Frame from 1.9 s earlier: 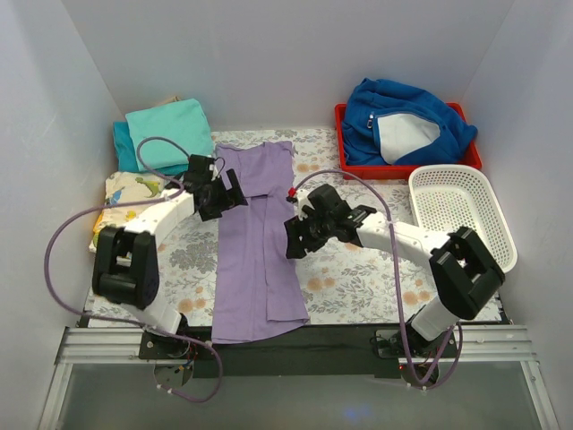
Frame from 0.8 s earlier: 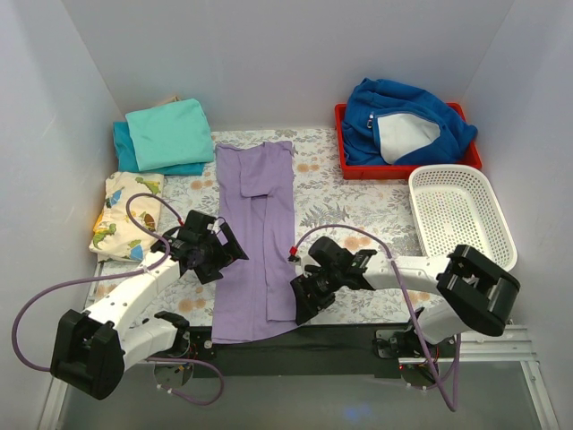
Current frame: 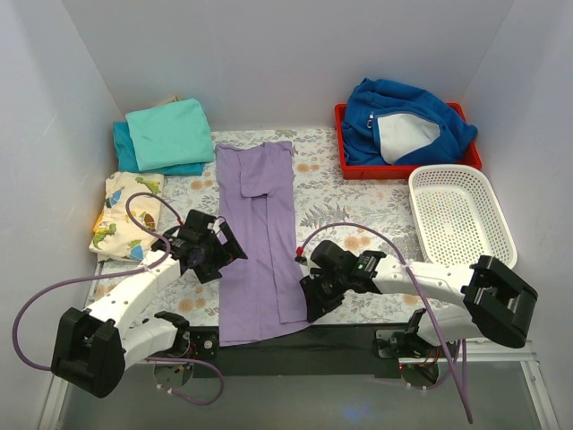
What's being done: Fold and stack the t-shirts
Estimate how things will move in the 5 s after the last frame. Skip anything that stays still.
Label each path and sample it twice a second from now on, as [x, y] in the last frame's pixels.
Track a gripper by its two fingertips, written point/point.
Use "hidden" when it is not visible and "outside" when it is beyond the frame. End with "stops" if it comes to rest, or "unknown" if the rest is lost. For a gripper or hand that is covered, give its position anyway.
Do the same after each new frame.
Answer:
purple t-shirt: [261, 245] [261, 245] [261, 245] [261, 245] [262, 241] [265, 229] [271, 220] [275, 215] stops
robot's left gripper: [221, 275]/[246, 257] [221, 264]/[248, 247] [211, 207]/[235, 190] [221, 183]/[241, 166] [235, 173]/[252, 157] [244, 163]/[260, 148] [249, 164]/[266, 149] [232, 186]/[253, 172] [230, 248]/[255, 234] [218, 279]/[242, 259] [231, 292]/[251, 273]
robot's right gripper: [308, 320]/[314, 316] [301, 293]/[322, 279] [301, 199]/[321, 196] [279, 183]/[290, 180] [270, 183]/[278, 181] [273, 172]/[287, 169] [290, 162]/[305, 159] [292, 165]/[307, 159] [310, 265]/[325, 258] [315, 292]/[331, 286] [307, 285]/[321, 281]

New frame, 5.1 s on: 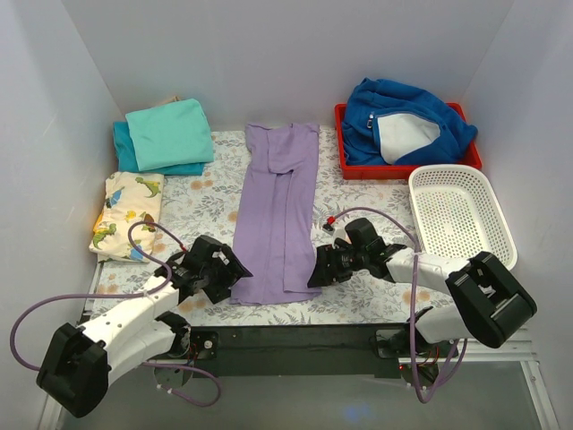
purple t-shirt: [278, 215] [278, 217] [279, 219] [284, 228] [285, 217] [285, 206] [285, 201] stops
robot's left gripper: [232, 293]/[251, 275] [239, 297]/[240, 296] [243, 295]/[245, 294] [249, 302]/[251, 301] [259, 266]/[261, 265] [255, 235]/[257, 234] [256, 214]/[258, 213] [240, 209]/[264, 199] [247, 210]/[269, 200] [252, 223]/[273, 213] [246, 226]/[267, 216]
robot's right gripper: [308, 284]/[319, 281] [313, 287]/[316, 287] [318, 286]/[318, 286] [325, 311]/[325, 311] [312, 275]/[312, 275] [315, 238]/[315, 238] [313, 223]/[313, 223] [314, 202]/[328, 199] [298, 209]/[309, 204] [301, 225]/[313, 222] [311, 228]/[325, 224]

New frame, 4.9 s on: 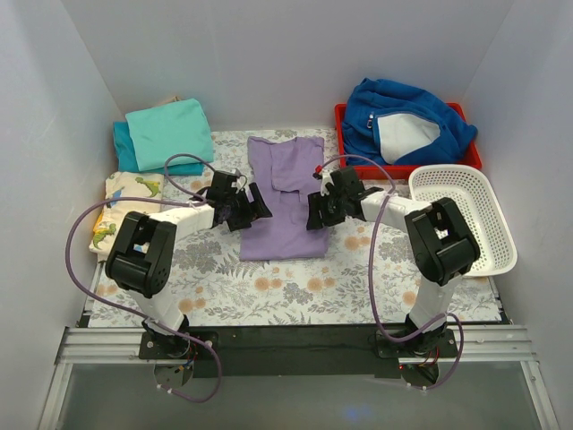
purple t-shirt: [285, 200] [285, 200] [285, 200] [285, 200] [285, 200] [286, 201] [290, 217] [290, 231] [290, 235] [290, 221] [290, 216]
robot's left gripper: [249, 225]/[270, 215] [241, 220]/[263, 210] [225, 258]/[251, 244] [233, 257]/[257, 242] [245, 256]/[259, 247] [252, 256]/[254, 256] [253, 270]/[255, 269] [258, 300]/[259, 299] [254, 268]/[256, 267] [254, 228]/[256, 227] [251, 205]/[253, 204]
robot's right gripper: [308, 227]/[321, 223] [318, 221]/[333, 216] [324, 247]/[340, 244] [319, 253]/[334, 252] [311, 249]/[322, 250] [315, 252]/[315, 252] [321, 271]/[322, 271] [322, 294]/[322, 294] [323, 271]/[323, 271] [326, 230]/[326, 230] [320, 207]/[320, 207]

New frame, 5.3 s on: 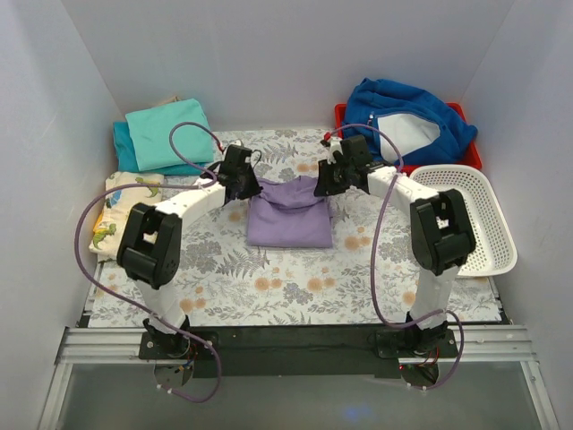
purple t-shirt: [289, 214] [288, 211] [288, 211] [289, 207] [291, 202] [290, 200] [290, 200] [290, 200] [283, 215] [287, 228] [290, 229]
robot's left gripper: [256, 190]/[258, 189] [228, 152]/[250, 139] [256, 184]/[275, 174] [265, 187]/[282, 176] [258, 178]/[275, 169] [245, 169]/[265, 161] [241, 187]/[262, 178] [246, 195]/[265, 185] [250, 222]/[270, 211] [238, 234]/[262, 222] [245, 224]/[268, 214]
robot's right gripper: [315, 193]/[320, 192] [317, 145]/[336, 142] [298, 200]/[315, 195] [298, 195]/[315, 190] [312, 187]/[331, 182] [319, 181]/[340, 175] [316, 199]/[334, 195] [309, 200]/[323, 198] [314, 223]/[317, 223] [317, 225]/[332, 221] [325, 218]/[343, 213]

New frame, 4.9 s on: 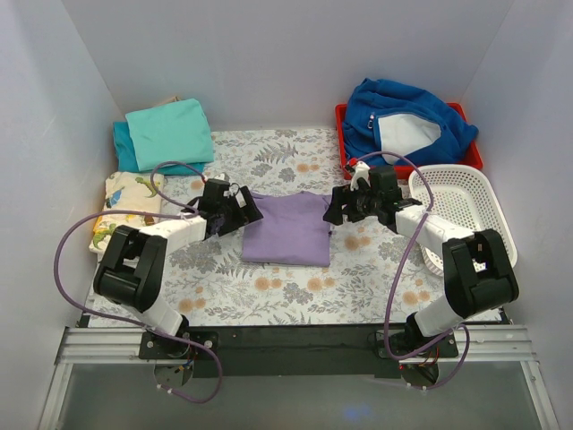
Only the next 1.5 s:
purple t-shirt: [287, 228] [298, 232] [254, 188] [210, 144]
robot's left gripper: [237, 228]/[262, 216] [270, 231]/[275, 229] [280, 196]/[282, 196] [204, 109]/[206, 109]
robot's right gripper: [324, 217]/[341, 211] [326, 219]/[344, 214] [329, 229]/[347, 224] [329, 232]/[346, 227]

